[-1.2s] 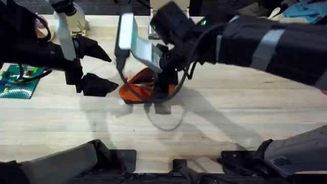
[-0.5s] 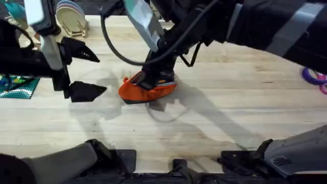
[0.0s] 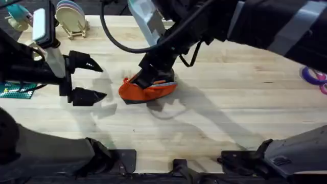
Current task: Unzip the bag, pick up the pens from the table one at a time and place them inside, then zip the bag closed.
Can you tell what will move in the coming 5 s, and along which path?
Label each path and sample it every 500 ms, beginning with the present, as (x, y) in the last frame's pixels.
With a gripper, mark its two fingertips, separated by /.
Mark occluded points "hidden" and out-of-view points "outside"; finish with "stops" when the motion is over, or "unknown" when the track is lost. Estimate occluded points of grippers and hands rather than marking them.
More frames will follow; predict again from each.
robot's right gripper: (138, 79)/(152, 58) (133, 77)/(149, 58) (116, 74)/(140, 62) (98, 76)/(125, 59) (105, 78)/(130, 63) (110, 85)/(131, 71) (114, 83)/(129, 73) (121, 81)/(126, 77) (124, 78)/(124, 78) (126, 73)/(126, 73) (126, 68)/(126, 68)

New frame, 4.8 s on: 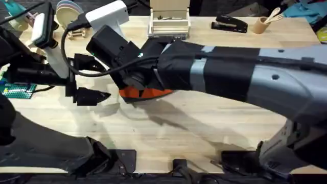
orange zippered pencil bag: (148, 86) (148, 86) (148, 86) (148, 86) (149, 86) (150, 84) (151, 81) (153, 80) (152, 80) (150, 81) (150, 81)
robot's left gripper: (107, 71)/(111, 91) (116, 77)/(119, 97) (119, 75)/(123, 95) (126, 82)/(126, 82) (126, 82)/(126, 82) (126, 80)/(126, 81) (127, 80)/(127, 80) (130, 79)/(130, 79) (127, 81)/(127, 81) (127, 81)/(127, 82) (125, 72)/(129, 91)
robot's right gripper: (125, 70)/(126, 70) (127, 68)/(127, 68) (127, 67)/(127, 67) (127, 67)/(127, 67) (131, 67)/(131, 67) (144, 63)/(144, 63) (169, 57)/(169, 57) (187, 58)/(187, 58) (203, 52)/(227, 53) (209, 35)/(238, 36) (215, 33)/(247, 30)

